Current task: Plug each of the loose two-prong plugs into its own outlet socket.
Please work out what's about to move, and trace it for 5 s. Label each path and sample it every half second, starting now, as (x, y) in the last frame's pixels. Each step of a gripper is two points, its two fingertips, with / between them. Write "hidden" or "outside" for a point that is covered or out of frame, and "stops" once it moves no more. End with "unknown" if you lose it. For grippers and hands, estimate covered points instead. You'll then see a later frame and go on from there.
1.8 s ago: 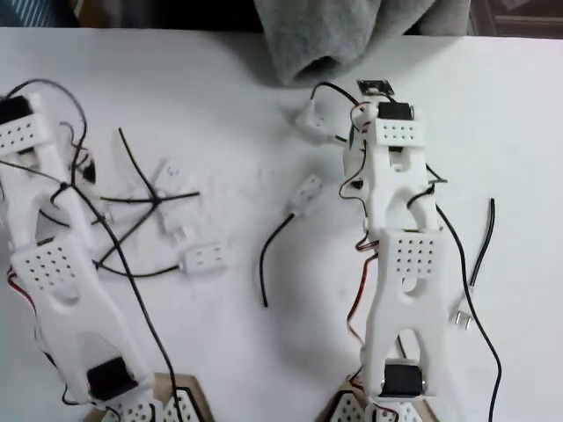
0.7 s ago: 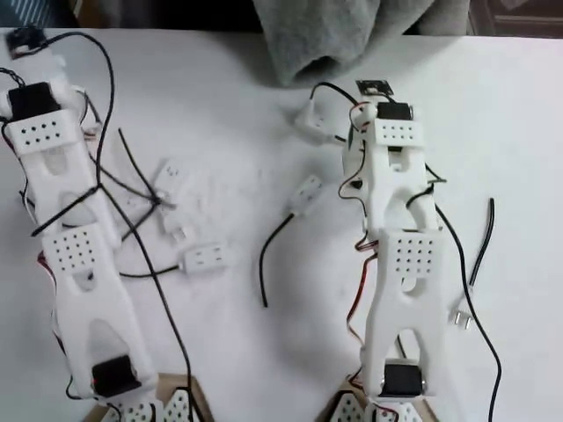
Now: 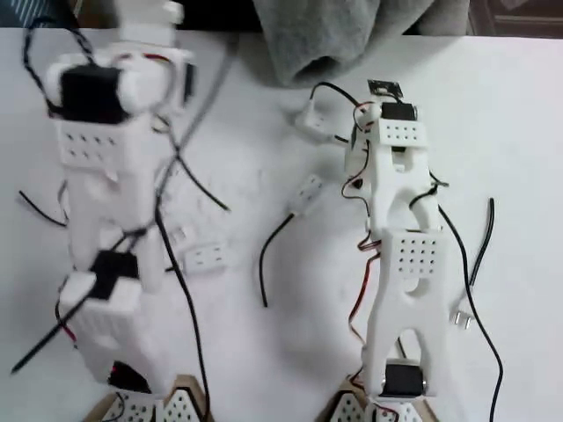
white two-prong plug with black cord: (172, 141) (238, 216) (232, 217) (238, 209) (244, 210) (247, 211) (246, 208) (245, 203) (242, 207) stops
left gripper: (167, 104)/(151, 105) (260, 178)/(246, 171) (257, 191)/(240, 182) (260, 189)/(242, 181) (263, 190)/(245, 182) (264, 190)/(246, 182) (263, 188)/(245, 180) (262, 184)/(245, 177) stops
right gripper: (369, 162)/(380, 162) (369, 162)/(380, 162) (369, 162)/(380, 162) (365, 143)/(375, 142) (358, 111)/(368, 109) (309, 127)/(317, 122) (232, 189)/(238, 183) (219, 202)/(225, 196) (266, 152)/(272, 146) (270, 152)/(275, 146) (272, 139)/(278, 133)

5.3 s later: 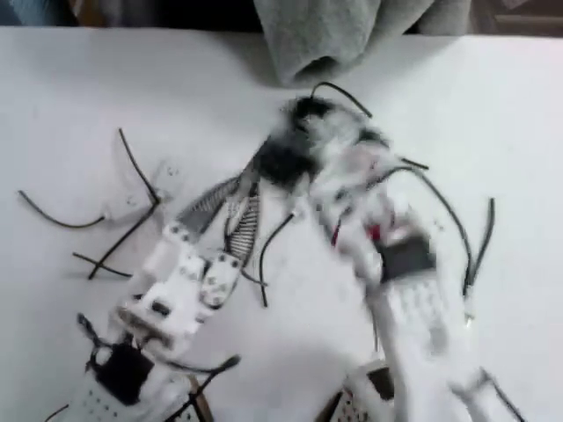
white two-prong plug with black cord: (239, 207) (240, 204) (223, 193) (202, 170) (229, 164) (259, 161) (290, 164) (321, 169) (321, 152) (318, 164) (326, 168)
left gripper: (259, 182)/(243, 175) (259, 181)/(244, 174) (239, 173)/(224, 166) (214, 145)/(200, 140) (237, 134)/(224, 129) (262, 129)/(249, 125) (281, 146)/(274, 138) (297, 169)/(299, 155) (296, 165)/(294, 151) (296, 178)/(293, 164) (303, 180)/(300, 166)
right gripper: (293, 105)/(300, 99) (279, 135)/(285, 128) (309, 141)/(316, 135) (410, 144)/(418, 141) (444, 188)/(452, 187) (461, 229)/(469, 230) (459, 245)/(467, 247) (451, 255)/(459, 257) (449, 258)/(457, 259) stops

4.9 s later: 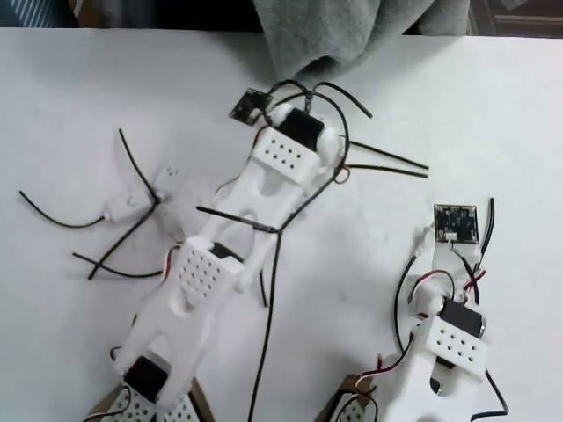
white two-prong plug with black cord: (325, 167) (327, 170) (325, 168) (322, 167) (324, 175) (327, 185) (328, 192) (321, 189) (326, 200) (325, 201) (301, 175)
white outlet socket with black cord: (296, 209) (296, 209) (296, 209) (296, 209) (292, 209) (287, 208) (282, 207) (279, 205) (284, 208) (282, 207) (256, 189)
left gripper: (303, 179)/(300, 165) (304, 182)/(303, 168) (302, 181)/(300, 167) (300, 180)/(297, 166) (301, 184)/(301, 170) (303, 189)/(306, 175) (303, 192)/(308, 178) (298, 186)/(305, 173) (304, 195)/(312, 182) (303, 197)/(311, 184) (278, 176)/(284, 162)

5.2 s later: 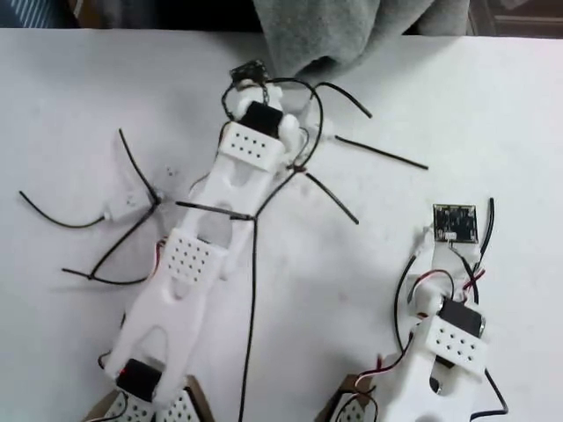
white two-prong plug with black cord: (292, 169) (287, 178) (293, 180) (295, 178) (295, 176) (295, 173) (295, 172) (296, 171) (296, 171) (293, 165) (343, 128)
white outlet socket with black cord: (246, 183) (242, 185) (243, 189) (244, 191) (244, 193) (244, 194) (244, 194) (244, 194) (244, 194) (242, 191) (280, 125)
left gripper: (268, 170)/(275, 156) (266, 176)/(276, 162) (268, 186)/(281, 165) (251, 170)/(242, 152) (230, 146)/(193, 136) (208, 123)/(143, 120) (183, 152)/(126, 155) (157, 181)/(108, 190) (131, 209)/(91, 226) (137, 208)/(94, 222) (138, 207)/(95, 222)
right gripper: (446, 257)/(454, 258) (446, 257)/(454, 258) (445, 257)/(453, 259) (443, 255)/(451, 257) (441, 253)/(449, 254) (438, 250)/(446, 251) (377, 232)/(382, 220) (316, 213)/(319, 189) (255, 195)/(255, 158) (257, 197)/(255, 170) (296, 135)/(301, 111)

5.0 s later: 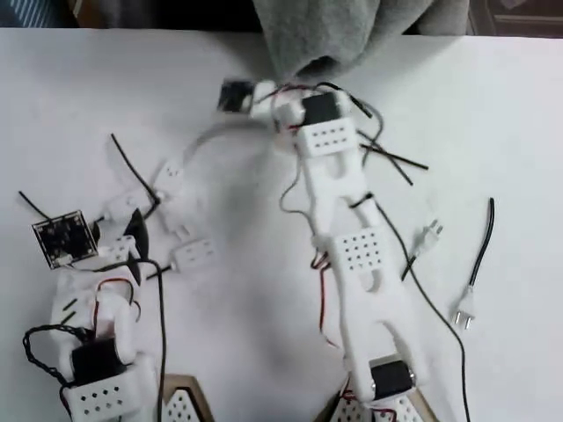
white two-prong plug with black cord: (343, 128) (380, 120) (381, 120) stops
white outlet socket with black cord: (280, 125) (333, 95) stops
white outlet socket with black cord: (179, 262) (179, 262) (179, 262) (179, 262) (179, 262) (179, 262) (179, 262) (179, 262) (186, 259) (220, 253) (253, 246)
left gripper: (138, 207)/(95, 222) (138, 207)/(95, 222) (138, 207)/(95, 222) (138, 207)/(95, 222) (154, 207)/(112, 218) (185, 208)/(140, 209) (197, 221)/(168, 204) (197, 276)/(191, 232) (209, 273)/(202, 237) (245, 257)/(234, 229) (281, 242)/(266, 221)
right gripper: (296, 135)/(301, 111) (339, 114)/(353, 93) (339, 111)/(368, 83) (440, 75)/(471, 66) (548, 125)/(552, 120) (543, 157)/(559, 152) (519, 175)/(538, 173) (501, 193)/(521, 190) (498, 202)/(517, 198) (515, 207)/(535, 204) (533, 213)/(552, 209)

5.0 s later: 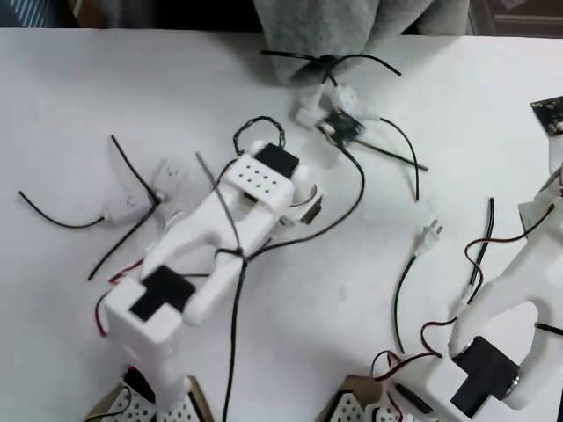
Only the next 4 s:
white outlet socket with black cord: (253, 246) (270, 215) (268, 215) (279, 226) (290, 236) stops
left gripper: (281, 242)/(266, 221) (293, 200)/(266, 190) (295, 202)/(261, 189) (301, 200)/(266, 185) (308, 199)/(271, 180) (271, 179)/(233, 169) (233, 159)/(195, 158) stops
right gripper: (533, 213)/(552, 209) (537, 214)/(555, 210) (537, 214)/(556, 210) (519, 218)/(539, 214) (501, 222)/(523, 218) (476, 240)/(501, 241) (450, 259)/(479, 264) (450, 273)/(479, 278) (449, 286)/(479, 292)

